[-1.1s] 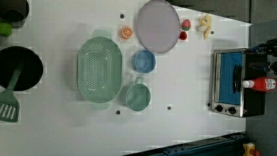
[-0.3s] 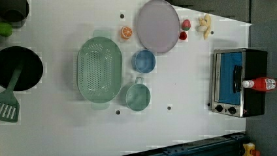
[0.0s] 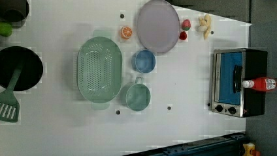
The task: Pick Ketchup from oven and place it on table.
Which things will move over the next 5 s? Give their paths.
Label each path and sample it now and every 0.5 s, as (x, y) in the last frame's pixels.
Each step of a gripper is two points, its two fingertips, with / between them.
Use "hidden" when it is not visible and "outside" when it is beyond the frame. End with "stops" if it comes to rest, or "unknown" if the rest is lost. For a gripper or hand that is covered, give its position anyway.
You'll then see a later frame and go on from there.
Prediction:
red ketchup bottle: (261, 84) (261, 84) (261, 84) (261, 84) (261, 85) (264, 84) (271, 81) (276, 79) hidden (208, 77) (182, 87)
black robot gripper: outside outside (272, 78)/(272, 97) (261, 76)/(261, 96) (259, 77)/(259, 94) (263, 78)/(263, 92) (266, 75)/(267, 90) outside outside (202, 70)/(216, 83) (178, 80)/(190, 91)

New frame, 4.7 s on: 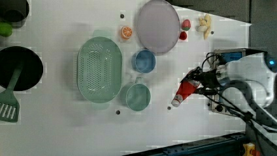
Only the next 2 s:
red ketchup bottle: (187, 88) (179, 86) (176, 85) stops
black robot gripper: (180, 82)/(193, 92) (177, 78)/(187, 90) (185, 70)/(195, 85) (198, 62)/(208, 79) outside

